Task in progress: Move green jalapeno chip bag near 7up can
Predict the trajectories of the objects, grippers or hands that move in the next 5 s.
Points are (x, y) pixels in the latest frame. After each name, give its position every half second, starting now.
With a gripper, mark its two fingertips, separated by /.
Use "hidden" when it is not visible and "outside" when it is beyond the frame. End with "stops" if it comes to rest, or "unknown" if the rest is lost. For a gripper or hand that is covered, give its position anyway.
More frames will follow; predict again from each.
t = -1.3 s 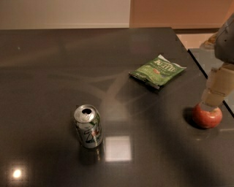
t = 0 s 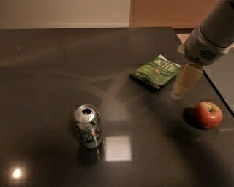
green jalapeno chip bag: (158, 72) (158, 72) (158, 72) (158, 72) (158, 72) (158, 71) (156, 69) (148, 70) (137, 75) (127, 83) (121, 91)
robot gripper: (175, 97)/(179, 50) (164, 96)/(170, 55) (152, 96)/(161, 60) (149, 95)/(159, 59) (148, 91)/(156, 63) (149, 85)/(152, 70) (149, 81)/(150, 75) (143, 83)/(144, 78) (135, 90)/(135, 83) (127, 100)/(127, 92) (122, 108)/(121, 100)

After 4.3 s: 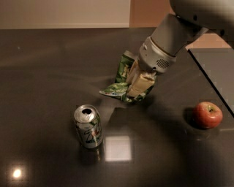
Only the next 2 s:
green jalapeno chip bag: (129, 80) (123, 89) (121, 94) (121, 98) (121, 102)
robot gripper: (129, 97)/(128, 89) (124, 105)/(123, 97) (123, 113)/(119, 95) (125, 120)/(117, 87) (127, 127)/(115, 80)

